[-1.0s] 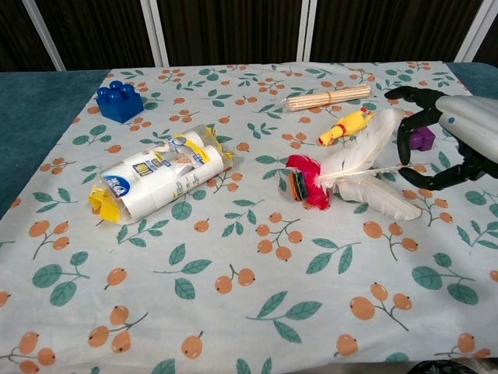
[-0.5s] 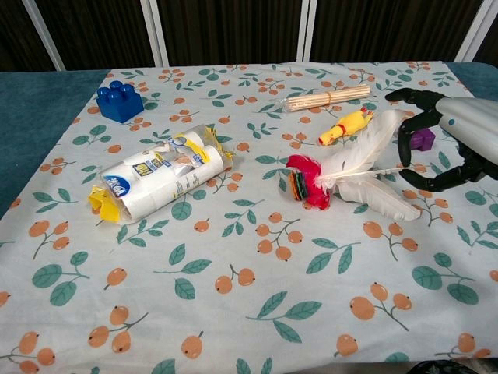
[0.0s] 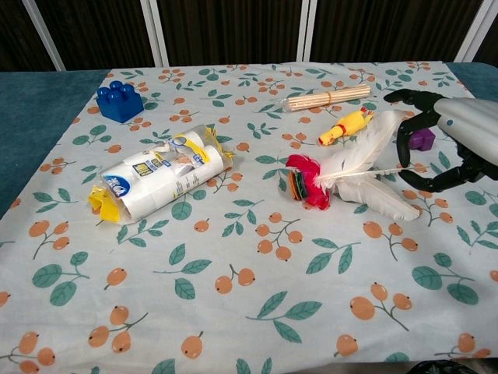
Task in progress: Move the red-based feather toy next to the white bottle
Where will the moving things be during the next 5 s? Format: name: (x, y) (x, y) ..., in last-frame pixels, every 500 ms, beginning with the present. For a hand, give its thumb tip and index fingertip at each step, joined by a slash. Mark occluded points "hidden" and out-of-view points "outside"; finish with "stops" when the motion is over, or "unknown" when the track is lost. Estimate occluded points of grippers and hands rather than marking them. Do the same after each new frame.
white feather toy with red base: (353, 171) (351, 168) (333, 155) (310, 144) (287, 146) (266, 153) (241, 154) stops
robot hand: (402, 174)/(405, 164) (396, 165)/(400, 156) (359, 152)/(364, 142) (316, 137)/(322, 128) (272, 140)/(278, 131) (241, 143)/(246, 134) (246, 138)/(182, 56) (289, 112)/(227, 26) outside outside outside

